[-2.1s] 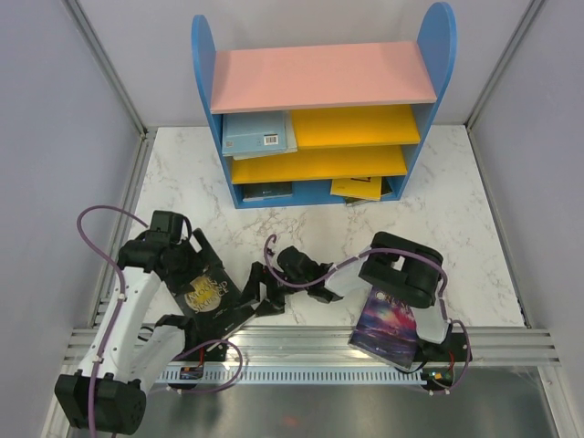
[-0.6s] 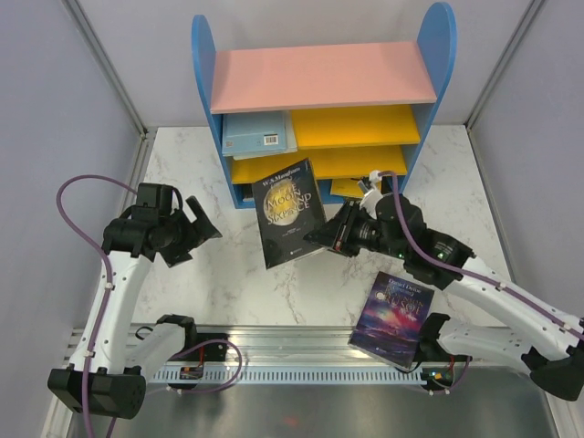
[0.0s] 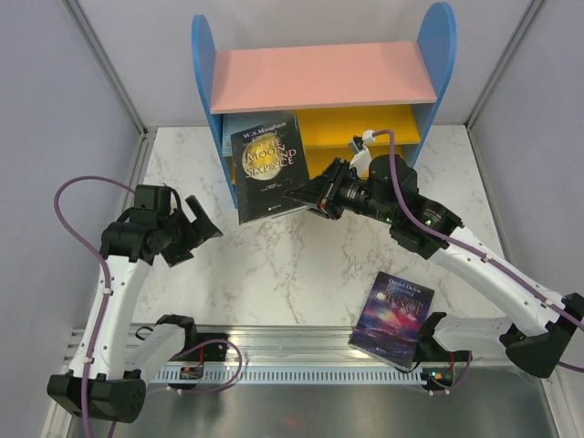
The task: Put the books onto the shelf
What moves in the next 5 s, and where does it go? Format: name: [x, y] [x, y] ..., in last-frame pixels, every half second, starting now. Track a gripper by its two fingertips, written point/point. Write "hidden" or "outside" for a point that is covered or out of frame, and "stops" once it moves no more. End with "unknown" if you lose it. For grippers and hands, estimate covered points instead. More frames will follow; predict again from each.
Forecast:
black Moon and Sixpence book: [270, 167] [266, 157] [253, 123] [257, 129] [261, 136] [261, 136] [261, 135] [254, 128] [250, 121] [253, 123] [258, 131]
robot's right gripper: [287, 194]/[289, 196] [282, 180]/[283, 183] [268, 141]/[269, 145] [263, 127]/[265, 147] [271, 143]/[273, 163] [270, 157]/[274, 173] [275, 164]/[277, 173] [271, 162]/[273, 167] [262, 148]/[264, 152] [259, 130]/[263, 151] [271, 148]/[278, 173]

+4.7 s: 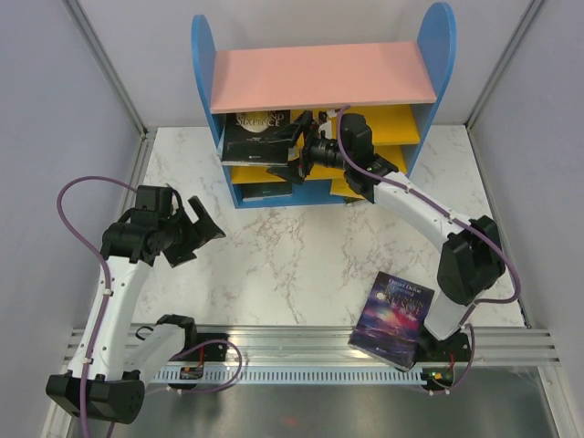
robot's left gripper: [196, 254]/[223, 234] [197, 254]/[223, 234] [197, 254]/[224, 235] [197, 254]/[224, 235] [198, 254]/[224, 235] [198, 255]/[224, 235] [198, 255]/[224, 235] [198, 255]/[224, 235] [198, 255]/[224, 235] [217, 261]/[243, 244] [263, 288]/[291, 285]
robot's right gripper: [263, 141]/[269, 168] [272, 151]/[278, 172] [274, 161]/[277, 168] [266, 151]/[268, 158] [265, 150]/[269, 165] [267, 153]/[270, 164] [268, 154]/[269, 158] [264, 143]/[267, 158] [273, 150]/[281, 174] [367, 216]/[383, 237] [431, 242]/[452, 264]

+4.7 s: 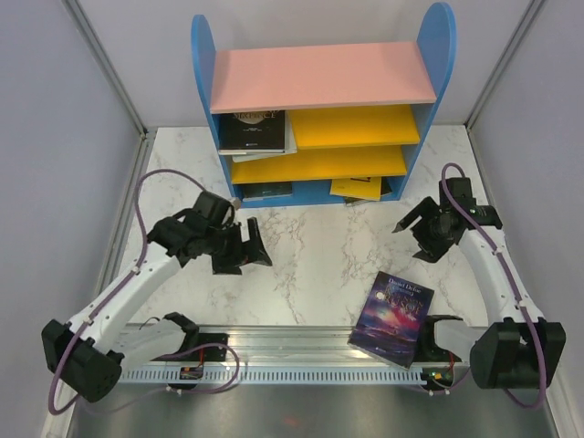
purple Robinson Crusoe book: [391, 319] [389, 319] [386, 319] [379, 317] [375, 317] [372, 317] [353, 323] [328, 324] [318, 319] [318, 319] [314, 317]
robot's left gripper: [243, 271]/[270, 263] [265, 291]/[293, 288] [265, 291]/[293, 289] [267, 291]/[295, 288] [265, 293]/[293, 291] [263, 296]/[291, 293] [262, 297]/[290, 294] [262, 299]/[290, 297] [267, 314]/[290, 311] [275, 331]/[297, 325] [293, 335]/[312, 327]
robot's right gripper: [396, 232]/[414, 254] [429, 264]/[451, 285] [399, 283]/[418, 303] [303, 255]/[321, 272] [397, 228]/[414, 250] [410, 275]/[429, 295] [389, 294]/[405, 315] [331, 264]/[344, 285] [343, 255]/[364, 270] [339, 306]/[361, 316] [319, 314]/[334, 328]

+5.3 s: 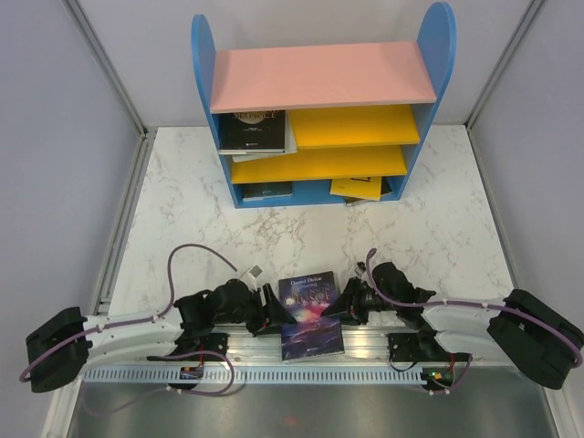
purple Robinson Crusoe book: [310, 316] [299, 295] [281, 254] [283, 241] [285, 231] [297, 225] [316, 211] [334, 184] [321, 152] [281, 139] [259, 128]
robot's left gripper: [284, 328]/[296, 320] [277, 314]/[290, 304] [275, 286]/[282, 279] [270, 262]/[276, 255] [268, 246]/[273, 241] [274, 243]/[278, 239] [276, 249]/[286, 241] [267, 258]/[284, 248] [264, 260]/[282, 251] [261, 260]/[280, 251] [257, 259]/[277, 251]
robot's right gripper: [323, 317]/[326, 320] [312, 294]/[313, 296] [296, 257]/[296, 259] [294, 240]/[294, 242] [285, 240]/[286, 257] [305, 249]/[305, 251] [335, 229]/[337, 232] [344, 203]/[346, 206] [333, 171]/[334, 174] [302, 157]/[302, 160] [269, 134]/[271, 140]

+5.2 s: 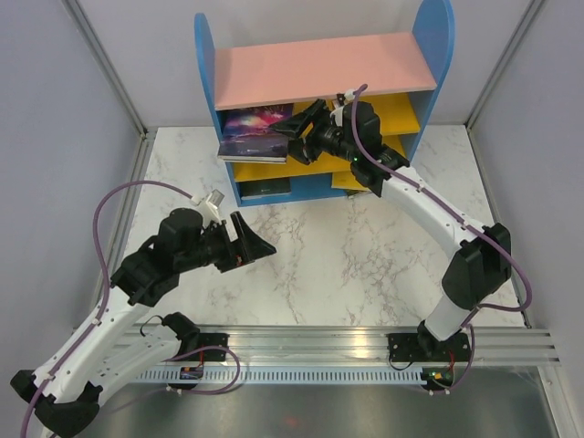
purple Robinson Crusoe book: [255, 124] [257, 125] [259, 126] [260, 127] [257, 124] [253, 120] [253, 117] [252, 115] stops
robot's right gripper: [273, 126]/[280, 143] [295, 138]/[300, 154] [299, 155]/[301, 161] [286, 173]/[288, 177] [276, 166]/[277, 169] [269, 158]/[271, 161] [278, 178]/[280, 180] [269, 165]/[270, 168] [260, 154]/[261, 156] [256, 151]/[256, 153] [265, 154]/[266, 157]

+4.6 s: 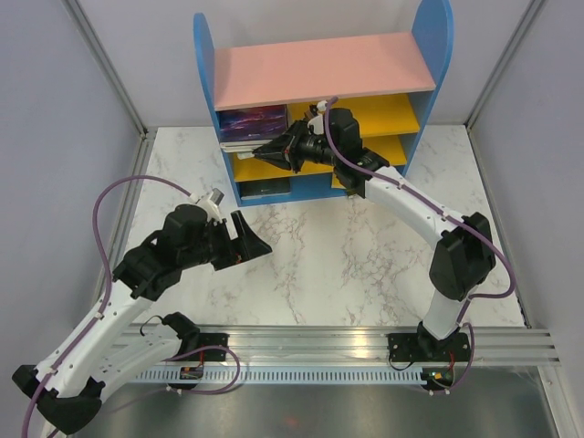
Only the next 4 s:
robot's left gripper: [247, 256]/[270, 248] [243, 253]/[267, 244] [223, 234]/[254, 224] [186, 219]/[217, 205] [176, 230]/[201, 215] [177, 220]/[202, 210] [188, 208]/[214, 204] [197, 212]/[225, 212] [196, 211]/[224, 211]
robot's right gripper: [257, 151]/[257, 153] [282, 153]/[284, 157] [335, 208]/[342, 213] [352, 227]/[368, 229] [363, 220]/[388, 226] [375, 213]/[405, 226] [387, 218]/[419, 224] [394, 220]/[424, 221] [399, 210]/[428, 212]

